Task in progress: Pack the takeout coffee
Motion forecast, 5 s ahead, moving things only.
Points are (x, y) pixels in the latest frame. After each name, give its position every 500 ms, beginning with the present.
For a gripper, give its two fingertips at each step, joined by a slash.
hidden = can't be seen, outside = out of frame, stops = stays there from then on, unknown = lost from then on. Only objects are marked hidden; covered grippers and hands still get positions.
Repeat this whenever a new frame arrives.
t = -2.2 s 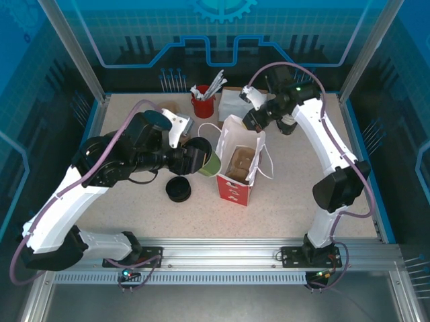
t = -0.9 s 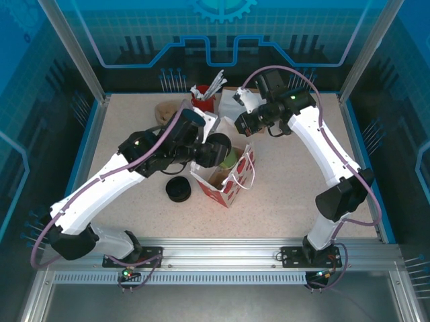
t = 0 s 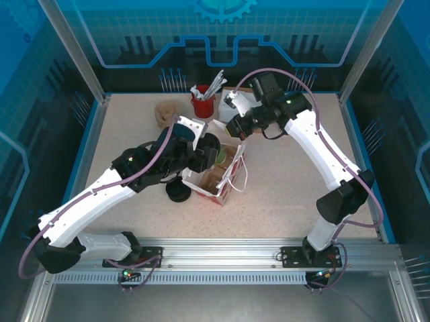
brown pulp cup carrier: (218, 169) (213, 170) (214, 172) (214, 175) (214, 176) stops
robot's left gripper: (196, 145)/(212, 151) (199, 149)/(215, 156) (206, 155)/(222, 162) (207, 155)/(223, 161) (207, 155)/(223, 161) (207, 155)/(223, 162) (205, 158)/(220, 164) stops
robot's right gripper: (227, 132)/(227, 131) (221, 132)/(221, 132) (218, 133)/(219, 133) (217, 136)/(217, 136) (217, 137)/(217, 136) (218, 138)/(218, 138) (218, 138)/(218, 138) (217, 139)/(218, 139) stops

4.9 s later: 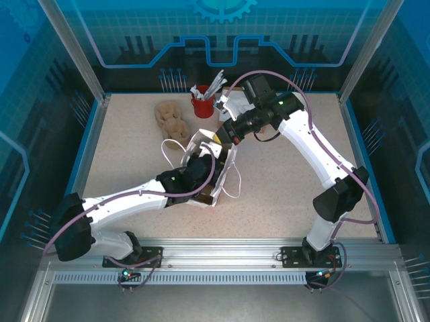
red and white paper bag: (209, 168) (212, 166) (213, 168) (214, 170) (216, 169) (218, 165) (221, 163) (223, 162) (225, 161) (228, 160) (231, 159)
green coffee cup with black lid: hidden hidden hidden hidden hidden hidden (224, 163) (226, 162) (228, 161) (232, 159) (235, 158)
brown pulp cup carrier: (210, 177) (213, 176) (214, 176) (216, 176) (217, 175) (219, 174) (221, 174) (223, 173) (225, 172) (228, 171) (232, 170)
robot's left gripper: (204, 157)/(219, 163) (206, 157)/(221, 163) (210, 162)/(225, 168) (213, 162)/(227, 167) (214, 159)/(228, 163) (217, 156)/(231, 160) (221, 155)/(235, 158) (224, 154)/(238, 156) (225, 153)/(239, 155) (223, 153)/(242, 154) (224, 150)/(247, 152)
robot's right gripper: (215, 139)/(215, 139) (217, 137)/(217, 137) (222, 139)/(223, 139) (227, 138)/(227, 138) (229, 131)/(235, 129) (246, 111)/(255, 111) (269, 127)/(277, 132) (255, 135)/(262, 141) (252, 136)/(259, 143) (250, 137)/(259, 144) (248, 138)/(256, 144)

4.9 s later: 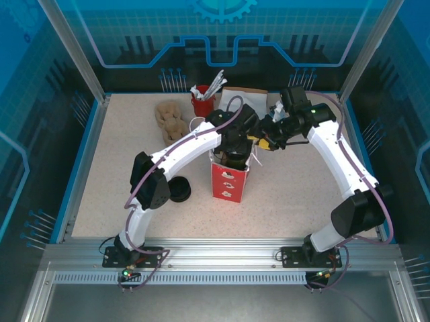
green coffee cup with black lid: (235, 158) (235, 157) (235, 157) (236, 156) (236, 156) (232, 155) (228, 155) (225, 156) (225, 157) stops
robot's left gripper: (224, 151)/(246, 152) (223, 148)/(246, 149) (222, 147)/(246, 147) (219, 138)/(243, 137) (190, 117)/(214, 112) (164, 106)/(186, 98) (169, 105)/(191, 98) (171, 105)/(192, 97) (177, 100)/(197, 93) (173, 92)/(190, 85) (174, 100)/(189, 95)
robot's right gripper: (249, 138)/(256, 144) (250, 137)/(258, 142) (251, 133)/(260, 139) (256, 129)/(265, 134) (254, 134)/(263, 138) (250, 137)/(251, 138) (246, 141)/(246, 141) (243, 140)/(244, 140) (239, 139)/(239, 139) (239, 134)/(246, 138) (262, 122)/(271, 124)

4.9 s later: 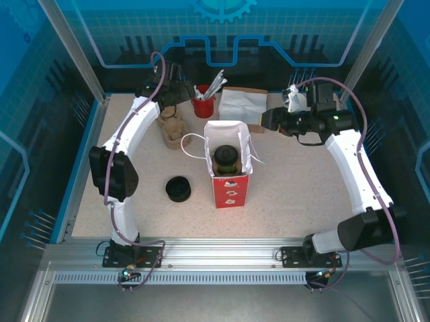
white wrapped straw: (199, 97) (199, 98) (200, 98) (200, 97) (199, 95) (196, 87) (191, 67) (195, 78) (205, 111) (214, 145) (216, 163)
robot's left gripper: (173, 97)/(189, 92) (183, 98)/(194, 94) (188, 96)/(196, 93) (190, 93)/(193, 92) (190, 87)/(191, 86) (189, 80)/(190, 80) (183, 60)/(184, 60) (194, 66)/(194, 66) (195, 111)/(195, 112) (204, 143)/(204, 143) (211, 161)/(211, 161)
robot's right gripper: (259, 122)/(267, 125) (271, 132)/(281, 134) (272, 135)/(282, 136) (276, 133)/(285, 135) (276, 133)/(286, 135) (276, 133)/(286, 134) (277, 131)/(287, 133) (276, 128)/(286, 130) (275, 118)/(285, 120) (270, 101)/(280, 103) (247, 102)/(257, 102)

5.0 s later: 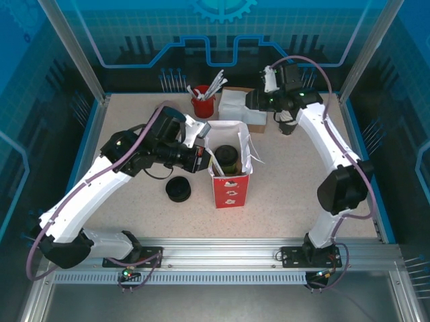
white wrapped straw: (216, 163) (219, 173) hidden hidden hidden hidden hidden hidden hidden hidden hidden
white paper napkin: (243, 107) (243, 107) (243, 107) (242, 107) (242, 107) (242, 107) (243, 103) (243, 99) (245, 86) (248, 61) (239, 85)
robot's left gripper: (211, 161)/(211, 161) (211, 164)/(217, 166) (206, 158)/(215, 161) (197, 155)/(210, 159) (186, 157)/(202, 162) (186, 159)/(202, 163) (186, 159)/(202, 163) (185, 159)/(202, 163) (183, 160)/(199, 164) (186, 160)/(203, 164) (191, 151)/(208, 152)
robot's right gripper: (247, 102)/(258, 102) (240, 106)/(250, 106) (238, 105)/(249, 105) (236, 105)/(248, 104) (234, 110)/(246, 108) (235, 111)/(246, 108) (240, 110)/(243, 109) (241, 106)/(243, 106) (246, 81)/(246, 81) (253, 59)/(253, 59) (247, 80)/(247, 80)

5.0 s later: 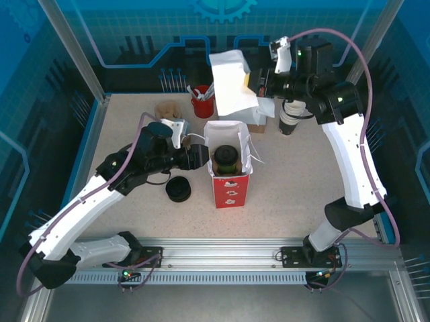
white paper napkin: (239, 85) (226, 117) (222, 134) (224, 144) (225, 147) (228, 148) (229, 149) (229, 151) (229, 152) stops
robot's left gripper: (191, 151)/(208, 152) (195, 145)/(207, 143) (200, 145)/(209, 144) (204, 146)/(210, 144) stops
robot's right gripper: (246, 81)/(247, 81) (233, 114)/(234, 114) (226, 131)/(227, 131) (227, 141)/(228, 141) (229, 146)/(230, 146) (232, 148)/(233, 148) (235, 150)/(235, 150) (234, 158)/(234, 158) (233, 159)/(233, 159) (229, 148)/(235, 146) (220, 148)/(226, 147)

